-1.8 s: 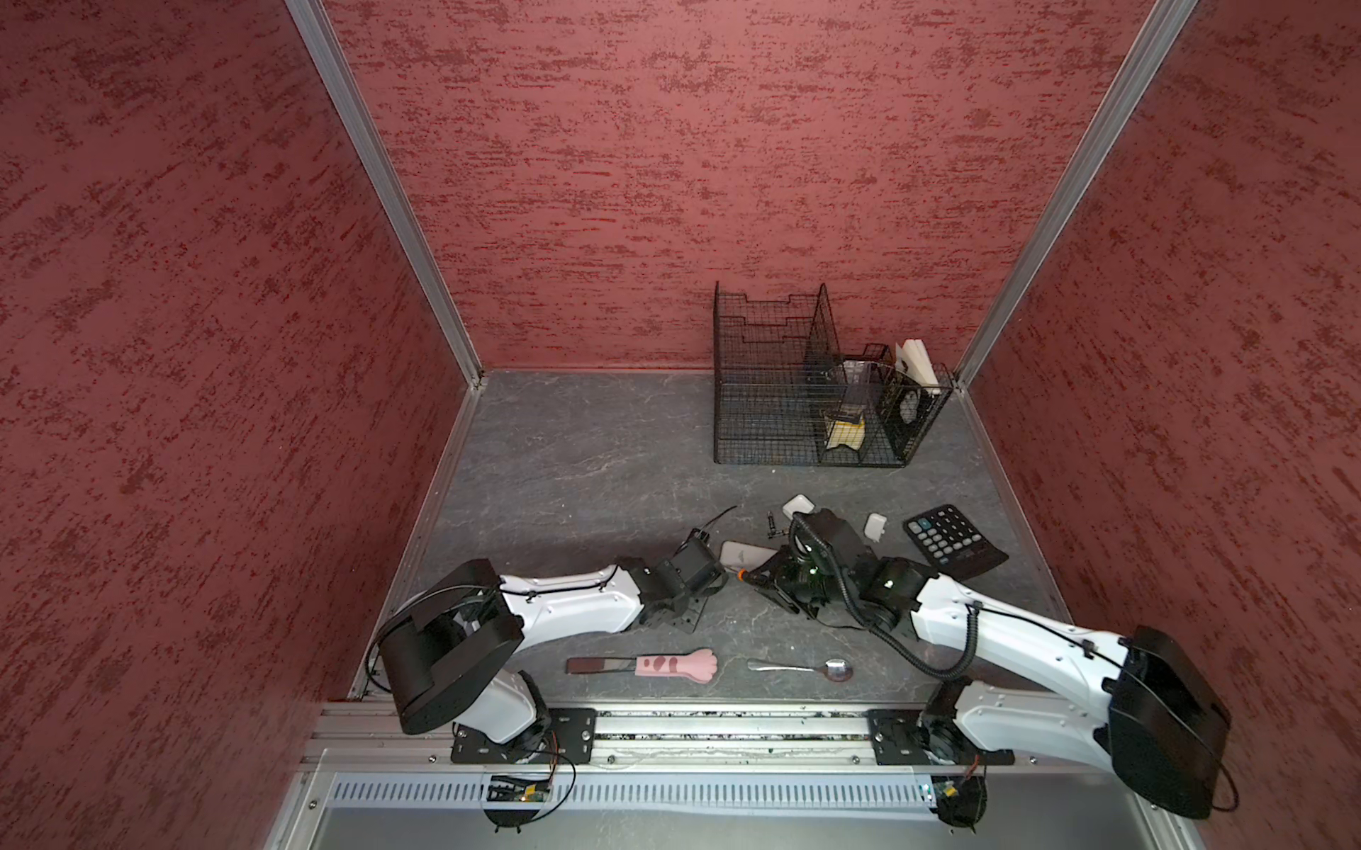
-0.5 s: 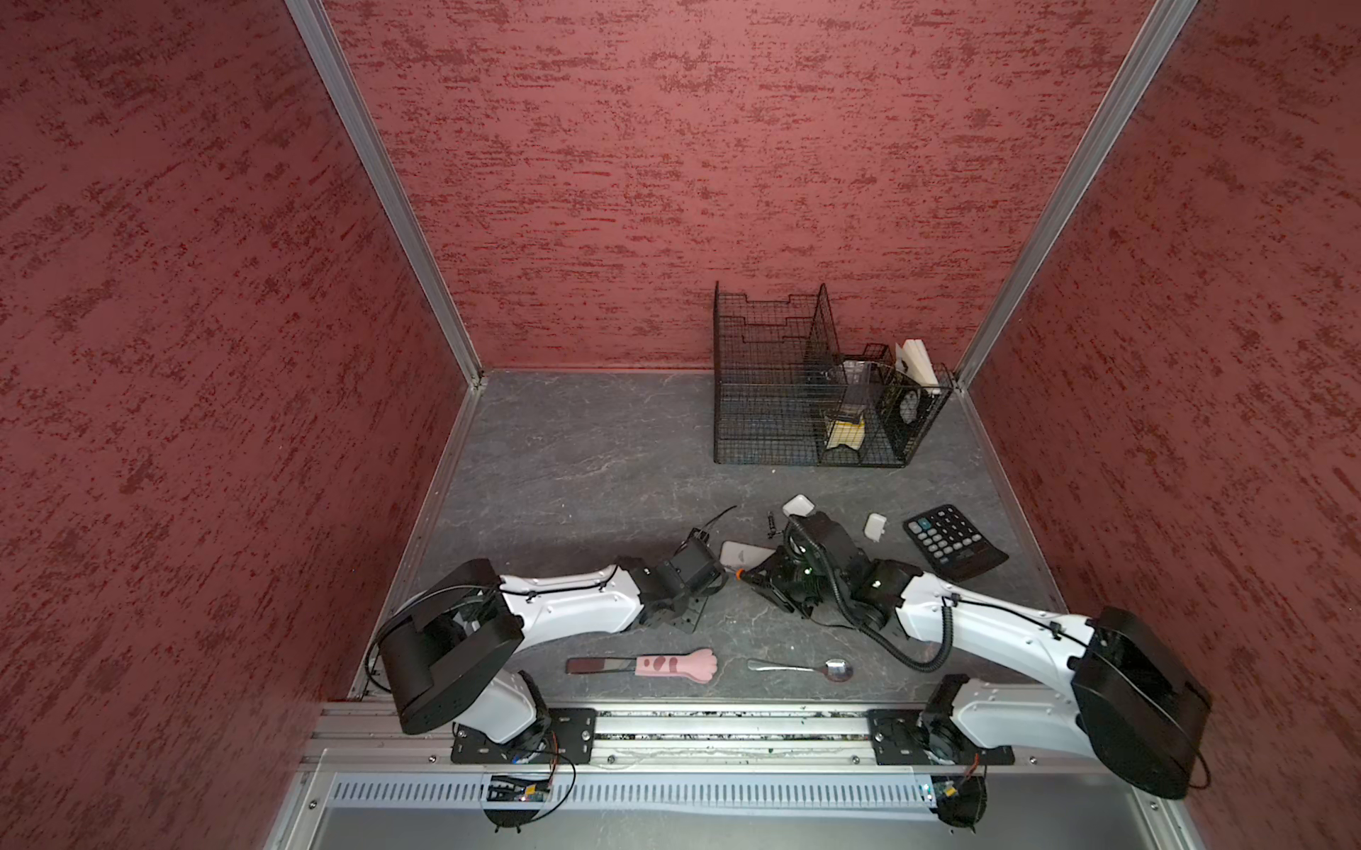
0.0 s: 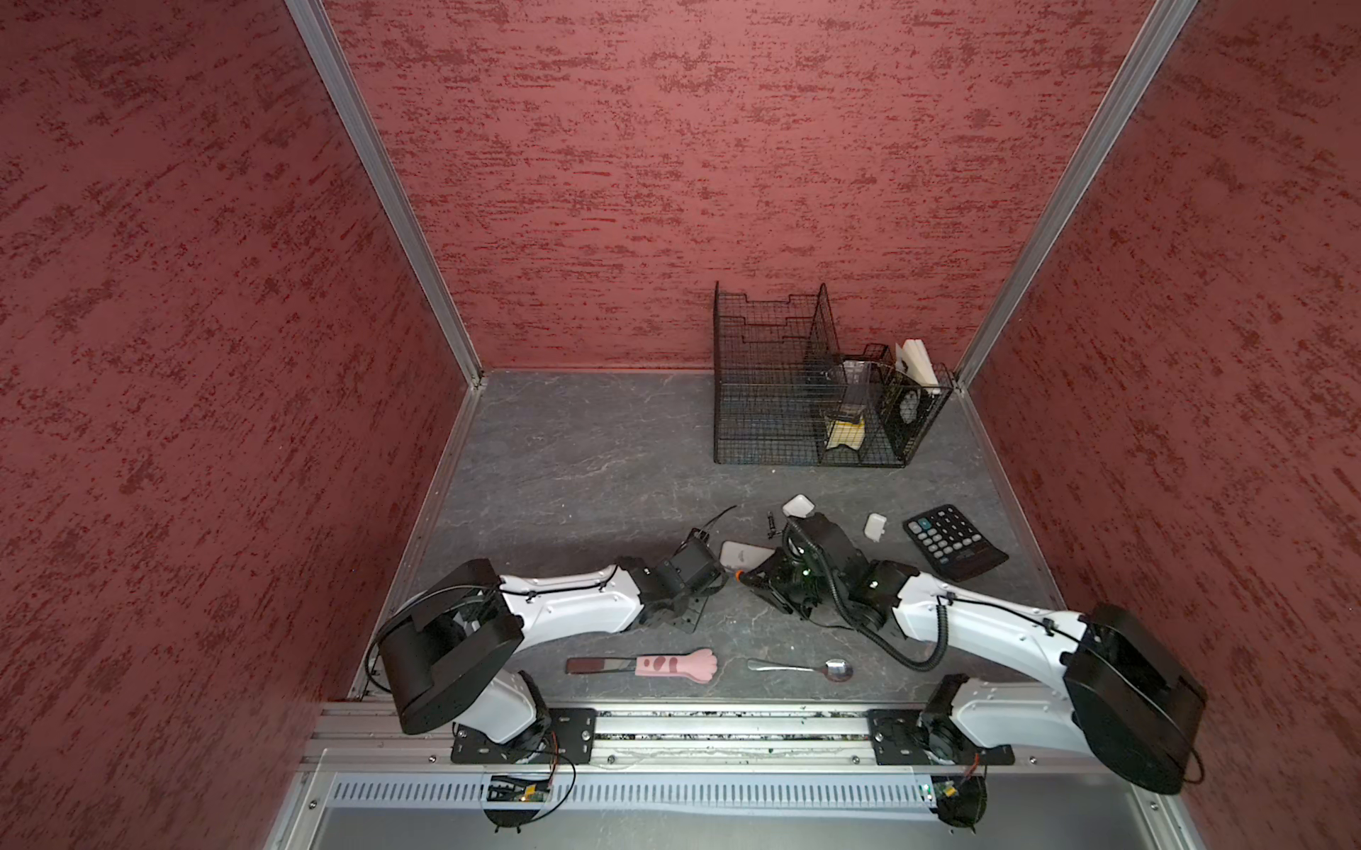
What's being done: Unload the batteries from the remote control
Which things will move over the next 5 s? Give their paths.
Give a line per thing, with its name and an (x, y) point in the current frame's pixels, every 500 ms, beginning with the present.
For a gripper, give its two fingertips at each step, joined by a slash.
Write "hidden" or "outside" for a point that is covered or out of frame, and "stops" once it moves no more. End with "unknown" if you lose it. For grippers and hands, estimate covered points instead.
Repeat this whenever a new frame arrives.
orange and black screwdriver: (749, 578) (744, 580) (742, 578) (744, 573) (732, 546) (739, 539) (751, 533) (751, 533) (752, 553) (761, 587) (760, 600)
robot's left gripper: (671, 594)/(696, 606) (672, 593)/(696, 605) (672, 593)/(696, 605) (671, 593)/(695, 605) (674, 593)/(698, 606) (674, 592)/(701, 608) (661, 591)/(694, 606) (635, 594)/(672, 604) (625, 584)/(663, 588) (635, 560)/(666, 558) (656, 549)/(682, 545)
robot's right gripper: (743, 579)/(751, 586) (732, 583)/(739, 590) (730, 579)/(737, 585) (731, 574)/(738, 580) (719, 546)/(725, 551) (729, 541)/(735, 547) (742, 533)/(747, 538) (743, 535)/(749, 540) (741, 551)/(747, 555) (756, 599)/(762, 602) (754, 605)/(759, 609)

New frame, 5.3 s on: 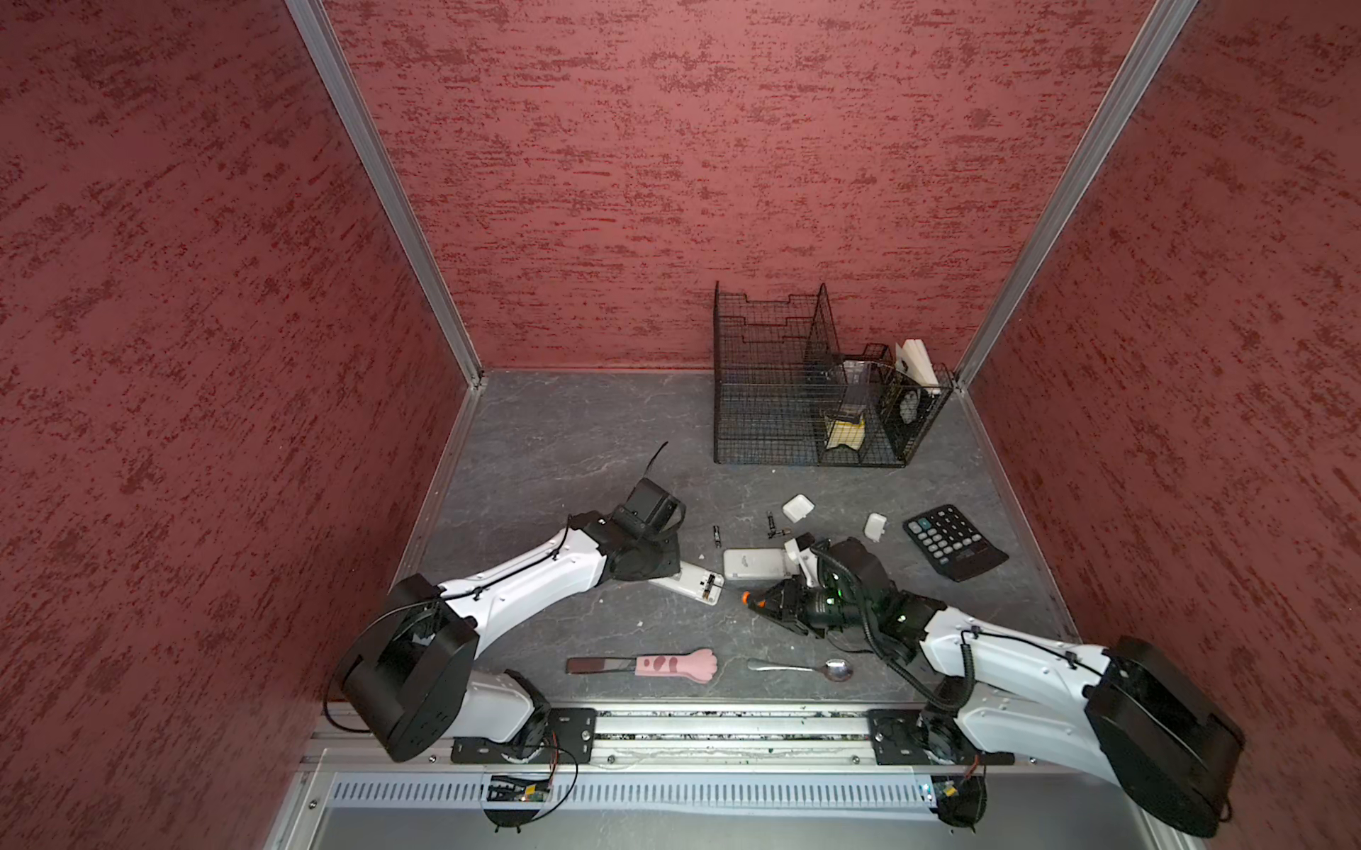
robot's right gripper: (748, 606)/(753, 610) (750, 616)/(755, 620) (744, 613)/(749, 618) (740, 613)/(744, 617) (740, 613)/(744, 617) (733, 599)/(737, 602) (746, 608)/(751, 612) (748, 617)/(753, 620) (740, 611)/(744, 615) (741, 577)/(746, 581) (747, 584)/(753, 587)

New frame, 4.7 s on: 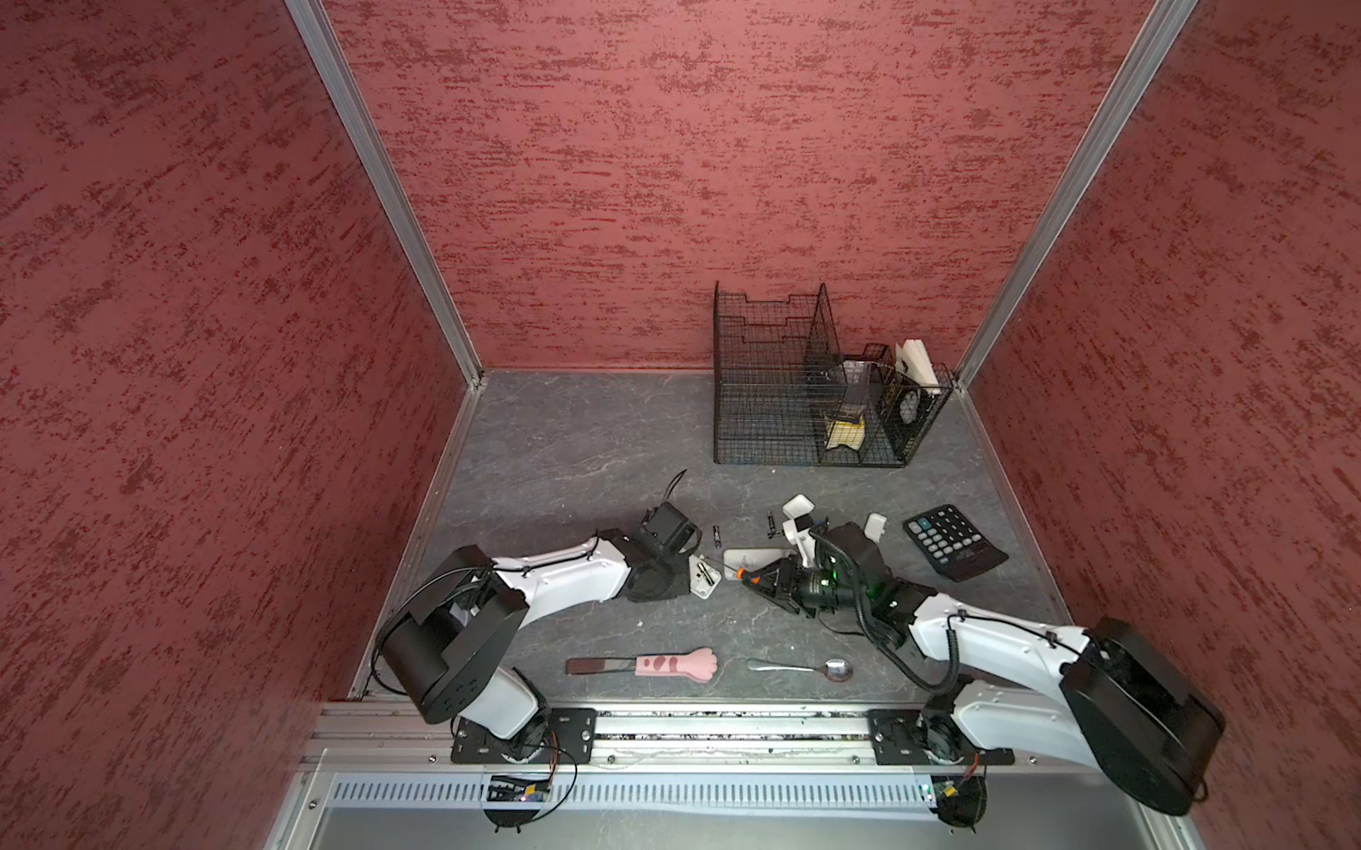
orange and black screwdriver: (753, 578) (753, 593) (746, 599) (741, 594) (762, 574) (768, 564) (804, 559) (834, 552) (829, 550) (831, 557) hidden
robot's left gripper: (674, 586)/(674, 586) (673, 587)/(673, 587) (673, 572)/(673, 572) (679, 572)/(679, 572) (685, 569)/(685, 569) (680, 564)/(683, 563) (674, 522)/(684, 520) (658, 520)/(679, 516) (649, 519)/(671, 514) (645, 521)/(670, 515) (625, 519)/(657, 510)
robot's right gripper: (743, 580)/(748, 584) (745, 599)/(752, 601) (740, 605)/(747, 608) (734, 601)/(741, 603) (756, 575)/(763, 578) (757, 567)/(763, 571) (796, 557)/(801, 562) (824, 549)/(829, 555) (819, 547)/(824, 553) (823, 554)/(836, 569) (833, 554)/(858, 579)

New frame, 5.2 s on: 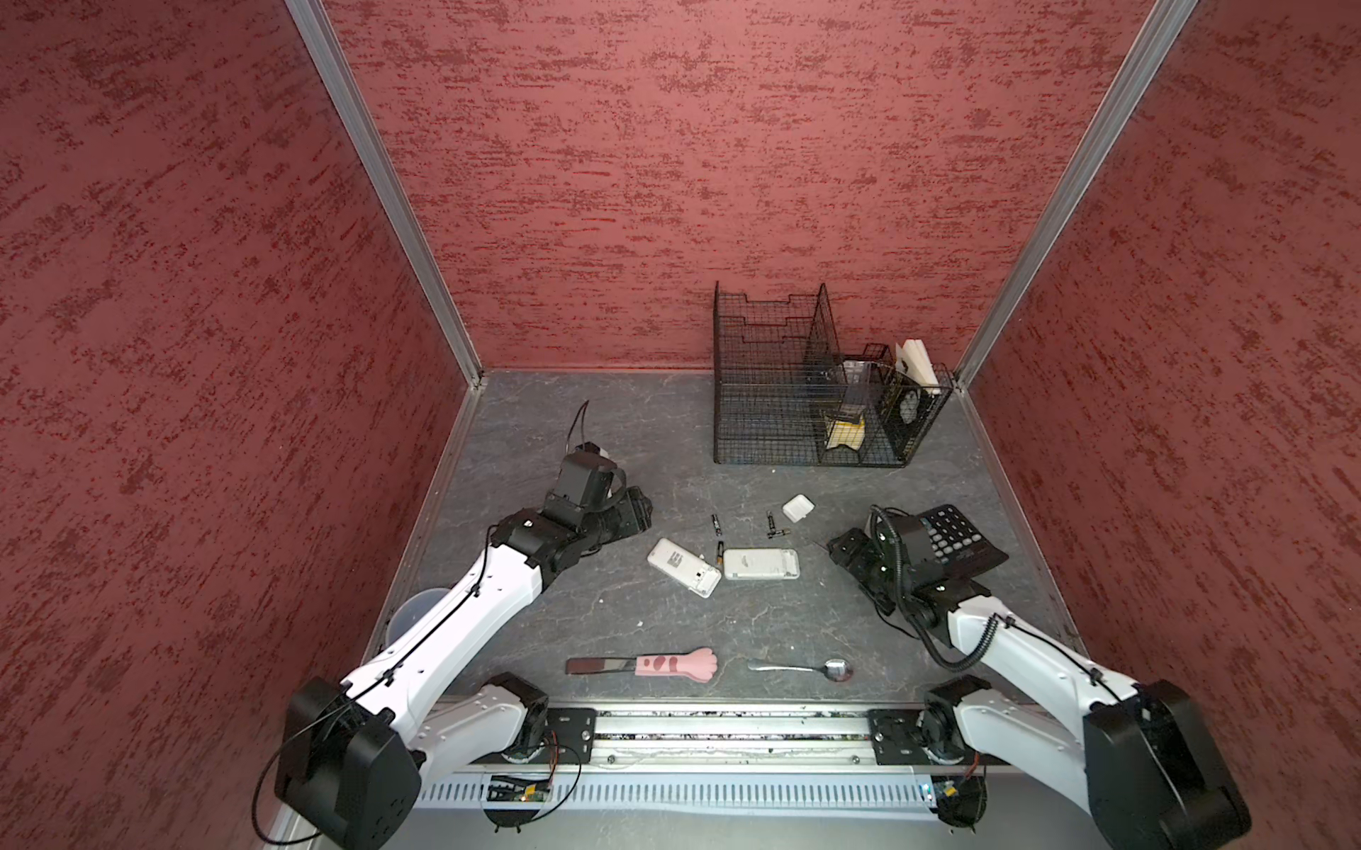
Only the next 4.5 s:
robot's left gripper: (617, 516)/(649, 505) (589, 515)/(627, 499) (507, 494)/(560, 475) (511, 497)/(560, 484) (523, 482)/(571, 474) stops
robot's right gripper: (830, 544)/(864, 580) (847, 531)/(882, 568) (871, 481)/(921, 502) (896, 481)/(952, 497) (902, 483)/(955, 497) (900, 466)/(953, 479) stops

